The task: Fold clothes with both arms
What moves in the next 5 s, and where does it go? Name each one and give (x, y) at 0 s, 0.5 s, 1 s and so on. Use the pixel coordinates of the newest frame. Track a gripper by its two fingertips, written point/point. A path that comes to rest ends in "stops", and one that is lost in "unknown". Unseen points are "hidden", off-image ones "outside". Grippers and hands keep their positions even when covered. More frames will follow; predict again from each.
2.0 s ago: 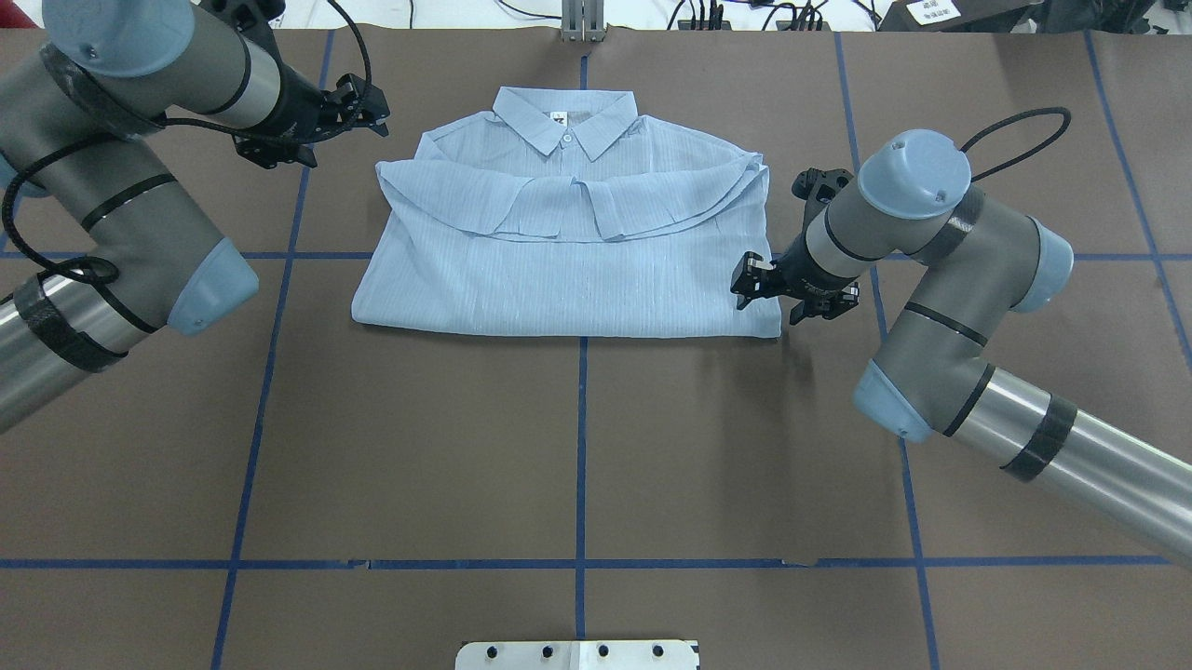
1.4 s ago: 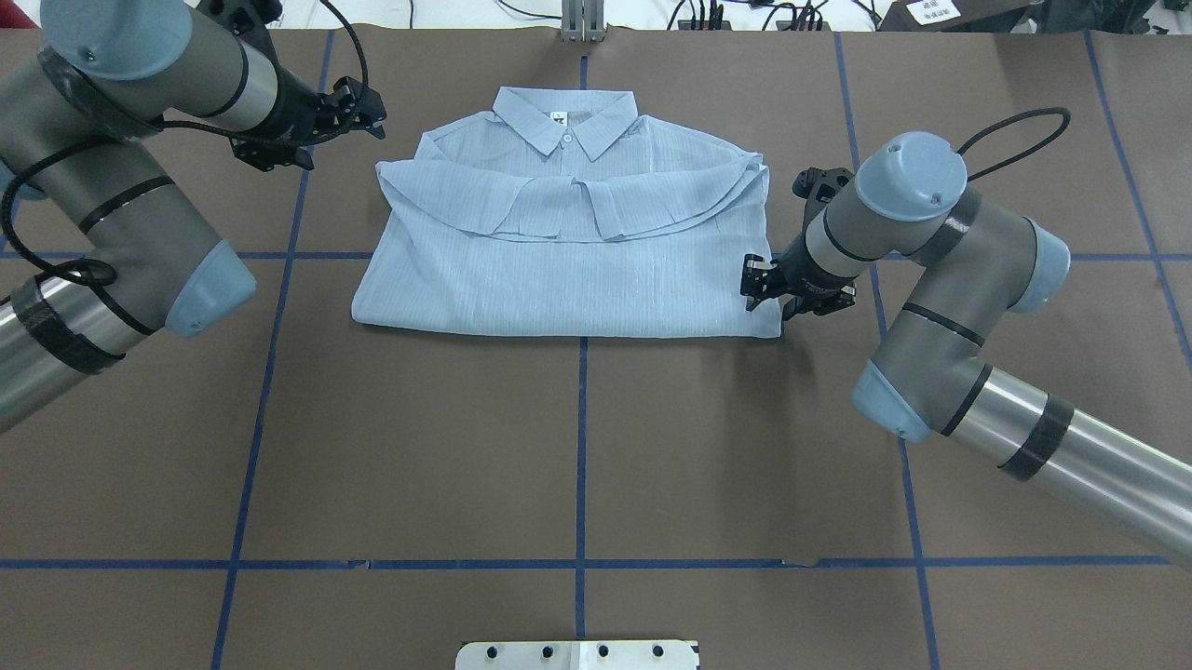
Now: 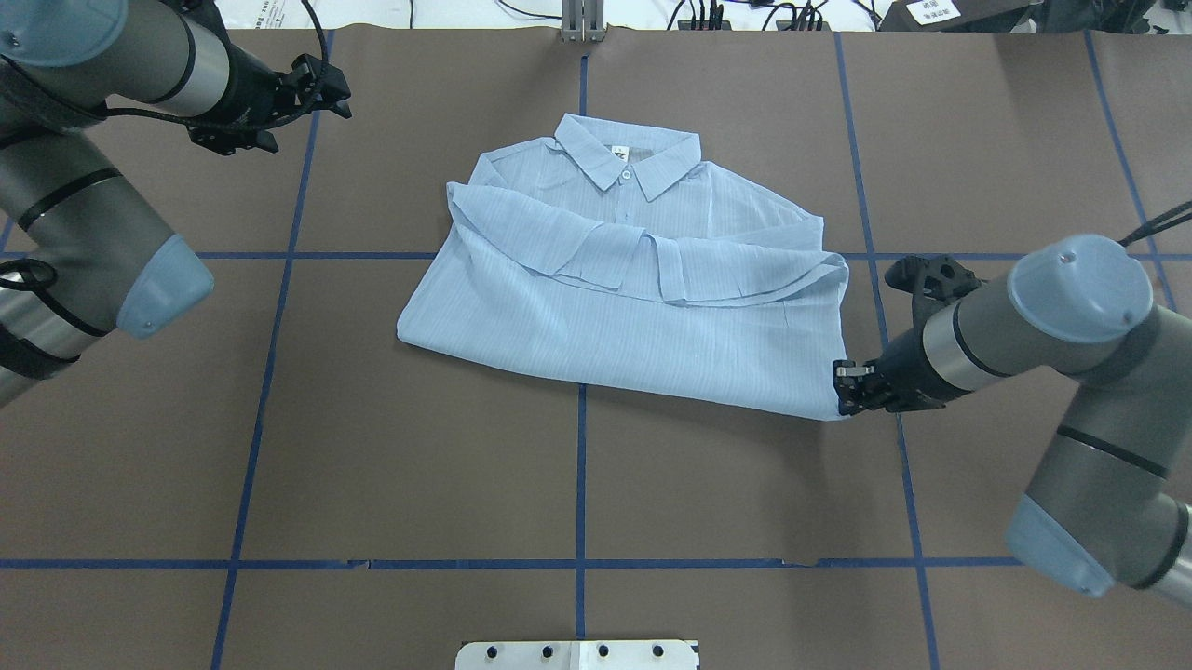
light blue collared shirt: (629, 275) (705, 381) (736, 439) (736, 439) (736, 439) (736, 439) (736, 439) (736, 439) (736, 439) (736, 439) (691, 424)
robot's left gripper: (279, 142)/(346, 112) (270, 141)/(337, 110) (282, 147)/(350, 117) (343, 212)/(412, 186) (425, 322)/(489, 294) (456, 372)/(518, 346) (460, 382)/(514, 360) (468, 387)/(510, 371) (478, 389)/(502, 380) (488, 374)/(488, 374) (457, 285)/(457, 285)
robot's right gripper: (839, 401)/(839, 401) (878, 562)/(878, 562) outside (763, 550)/(839, 562) (745, 392)/(816, 415) (742, 349)/(811, 375) (742, 345)/(812, 372) (743, 344)/(813, 370) (744, 343)/(813, 370) (747, 339)/(817, 366) (750, 335)/(819, 362)

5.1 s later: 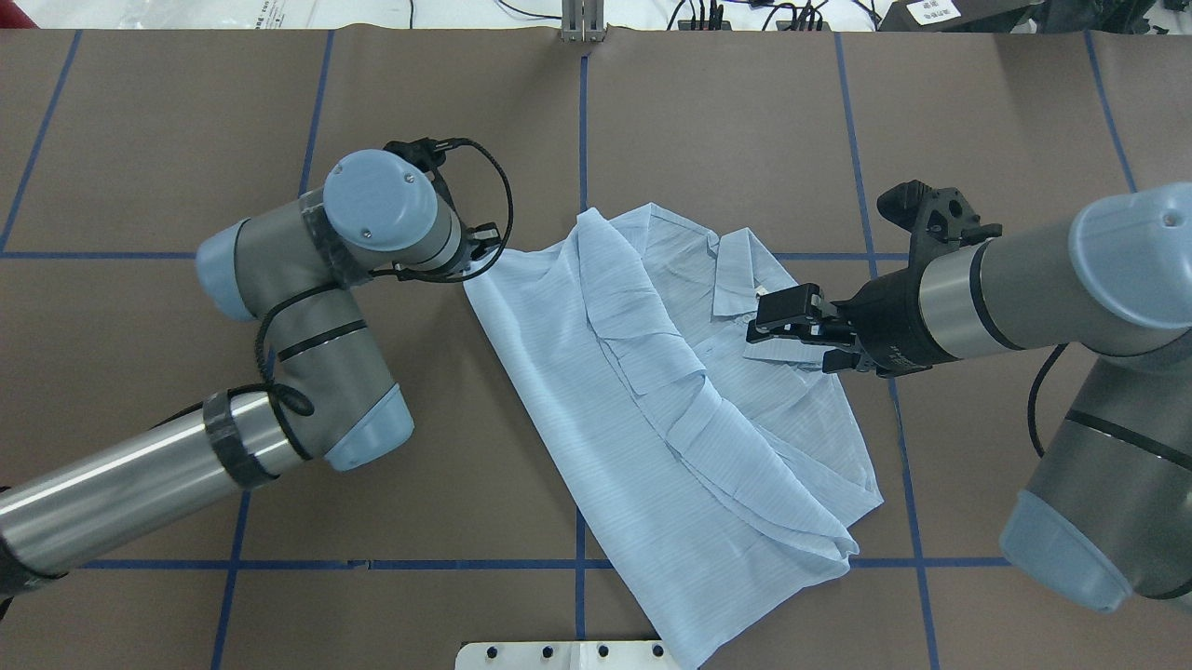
light blue collared shirt: (682, 421) (634, 359) (612, 323) stops
robot's left gripper: (463, 265)/(463, 265) (479, 164)/(480, 164) (482, 117)/(483, 117) (456, 127)/(505, 112) (387, 161)/(451, 149) (319, 191)/(391, 181) (314, 198)/(386, 188) (316, 204)/(388, 195) (322, 209)/(394, 200) (340, 224)/(411, 213) (366, 243)/(436, 231)
robot's right gripper: (751, 334)/(820, 361) (758, 328)/(827, 356) (759, 323)/(827, 351) (747, 341)/(817, 362) (673, 366)/(749, 371) (618, 424)/(690, 407) (601, 458)/(668, 432) (609, 469)/(673, 441) (626, 464)/(690, 436) (662, 453)/(727, 426) (764, 456)/(830, 429)

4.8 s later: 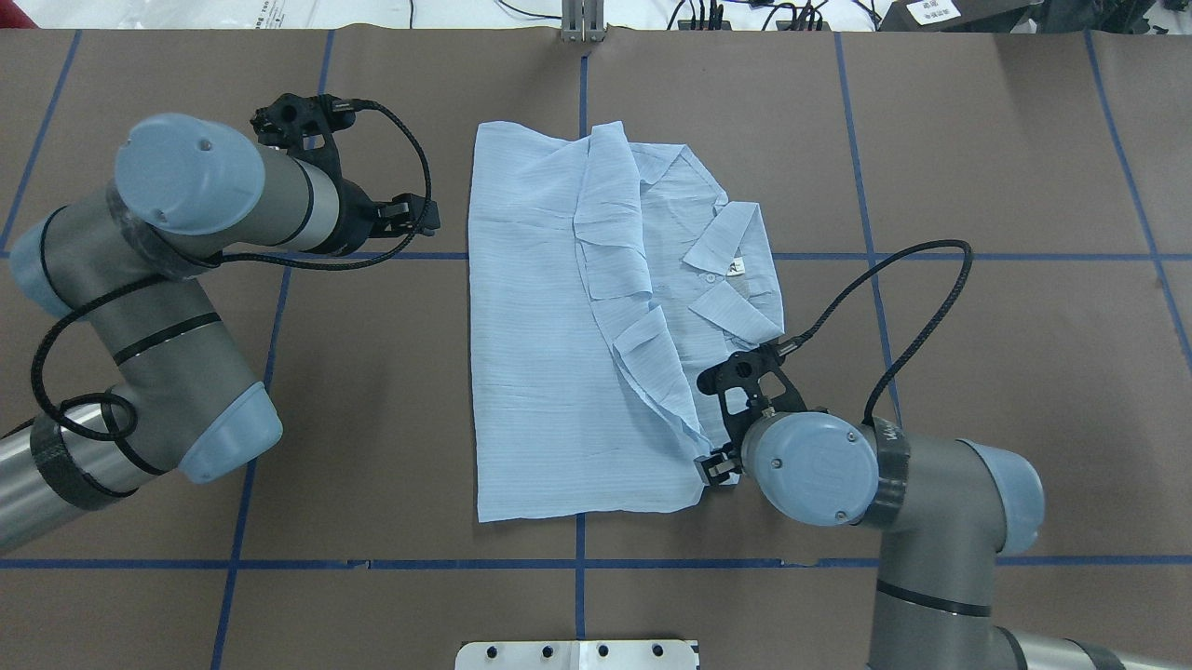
robot's left gripper: (358, 239)/(428, 227) (368, 244)/(438, 232) (365, 246)/(435, 234) (363, 248)/(432, 236) (363, 248)/(432, 237) (366, 250)/(435, 238) (370, 254)/(439, 241) (382, 266)/(451, 253) (393, 269)/(462, 254) (389, 272)/(458, 258) (385, 274)/(454, 261)
robot's right gripper: (720, 454)/(786, 426) (797, 430)/(865, 404) (700, 385)/(768, 357) (656, 391)/(722, 362) (627, 414)/(691, 383) (631, 420)/(692, 389) (654, 411)/(715, 381) (752, 362)/(812, 329) (841, 314)/(904, 278) (745, 261)/(807, 225) (649, 238)/(710, 208)

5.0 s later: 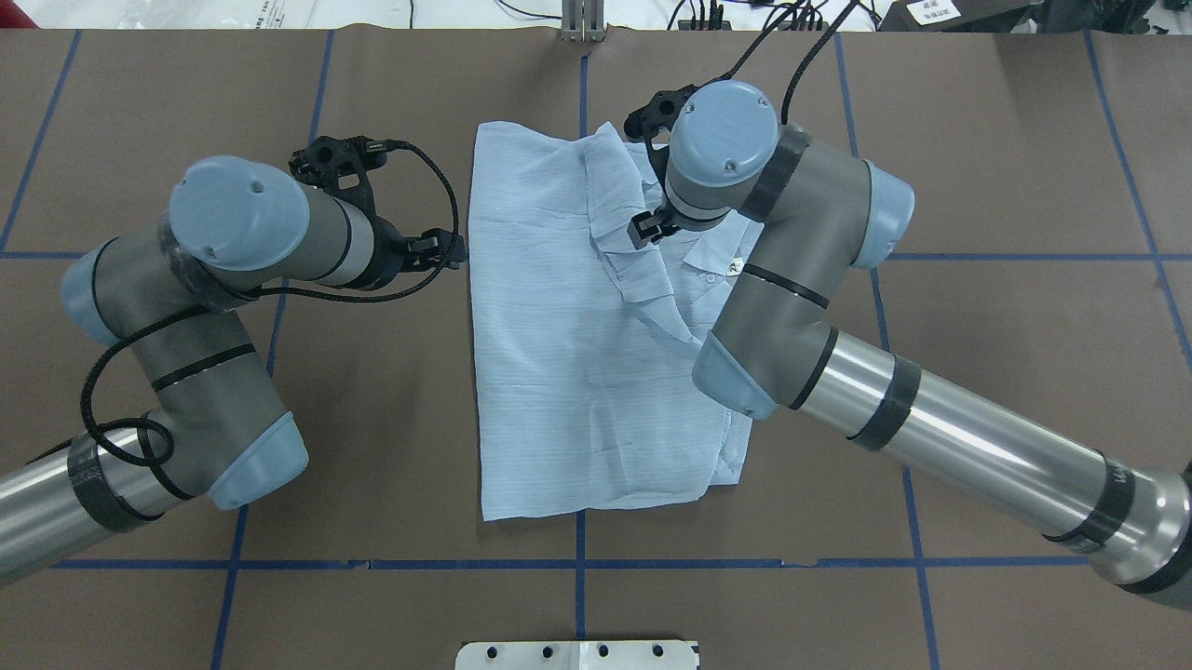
robot's left gripper: (385, 274)/(454, 261) (387, 275)/(454, 261) (387, 275)/(455, 262) (388, 278)/(455, 264) (393, 280)/(460, 266) (399, 281)/(467, 267) (403, 286)/(471, 272) (412, 291)/(481, 278) (419, 349)/(487, 329) (449, 444)/(515, 418) (468, 502)/(531, 476)
robot's right gripper: (658, 237)/(719, 207) (606, 244)/(666, 217) (600, 262)/(658, 235) (614, 265)/(670, 238) (637, 252)/(693, 225) (692, 227)/(748, 199) (762, 196)/(819, 164) (744, 207)/(805, 179) (736, 277)/(803, 264) (750, 338)/(821, 334) (749, 369)/(821, 368)

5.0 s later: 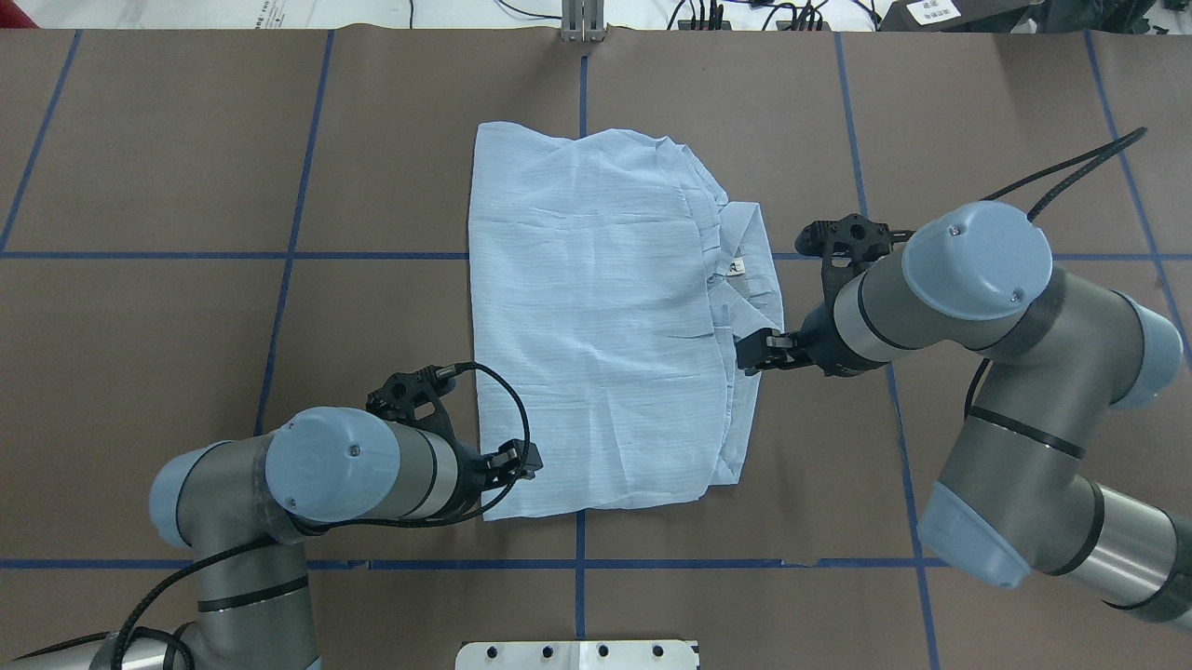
robot's left gripper: (466, 497)/(530, 470) (477, 522)/(535, 499) (472, 500)/(525, 477) (476, 497)/(528, 475) (483, 504)/(535, 483) (488, 511)/(535, 491) (506, 504)/(521, 498) (515, 490)/(515, 489) stops
robot's right gripper: (749, 367)/(821, 367) (749, 373)/(822, 374) (750, 374)/(822, 374) (750, 374)/(822, 374) (753, 374)/(825, 375) (753, 374)/(826, 375) (756, 376)/(828, 376) (750, 383)/(824, 386) (698, 430)/(772, 450) (660, 451)/(730, 483) (659, 445)/(726, 477)

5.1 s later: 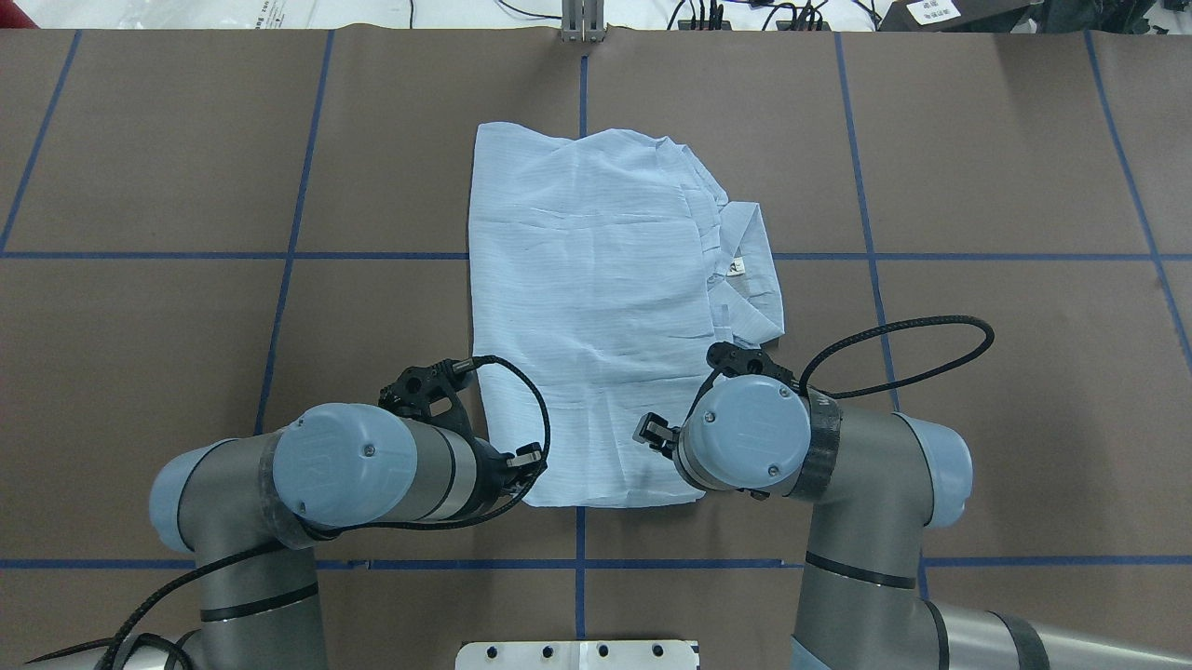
light blue collared shirt: (613, 320) (613, 320) (613, 320) (613, 320) (613, 320) (613, 320) (613, 321) (618, 356) (616, 436) (616, 422) (620, 387)
robot's left gripper: (518, 482)/(520, 482) (520, 483)/(521, 482) (520, 483)/(521, 483) (520, 483)/(521, 483) (520, 483)/(521, 483) (519, 482)/(521, 482) (521, 484)/(522, 483) (521, 521)/(523, 520) (506, 612)/(507, 612) (496, 557)/(497, 556) (506, 394)/(507, 394)
robot's right gripper: (661, 445)/(728, 477) (669, 447)/(736, 478) (678, 452)/(744, 483) (679, 456)/(744, 486) (697, 466)/(720, 477) (709, 466)/(710, 466) (707, 461)/(708, 462) (702, 502)/(703, 502) (695, 579)/(696, 580) (689, 513)/(691, 513) (690, 379)/(691, 379)

